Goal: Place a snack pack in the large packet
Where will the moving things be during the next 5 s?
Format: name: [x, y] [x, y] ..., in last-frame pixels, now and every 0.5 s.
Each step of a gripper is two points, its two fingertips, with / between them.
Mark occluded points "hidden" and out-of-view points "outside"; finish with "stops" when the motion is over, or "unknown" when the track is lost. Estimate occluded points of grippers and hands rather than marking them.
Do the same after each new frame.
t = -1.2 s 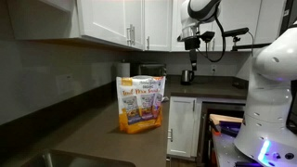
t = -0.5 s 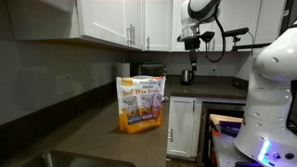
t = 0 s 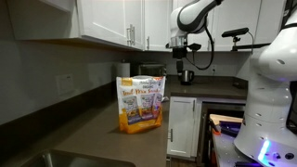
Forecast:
small pink and white snack pack: [161, 100] [161, 100] [161, 100] [161, 100] [161, 100] [161, 100] [161, 100] [161, 100] [161, 99] [161, 95] [161, 88]
gripper: [180, 78]/[180, 80] [166, 82]/[163, 85] [164, 85]/[160, 87] [164, 87]/[159, 89] [166, 87]/[161, 90] [169, 94]/[163, 97] [163, 98]/[158, 101] [163, 96]/[157, 100] [164, 97]/[161, 100] [162, 98]/[161, 98] [161, 88]/[161, 88]

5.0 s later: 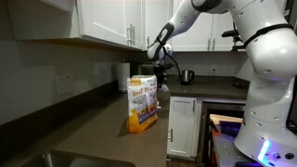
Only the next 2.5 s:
small pink and white snack pack: [161, 88] [161, 78] [159, 68] [157, 63] [152, 64] hidden
gripper: [161, 88]/[161, 88] [160, 77]/[160, 77] [159, 67]/[159, 67] [157, 61]/[156, 61] [152, 62]/[152, 62] [147, 66]/[147, 66]

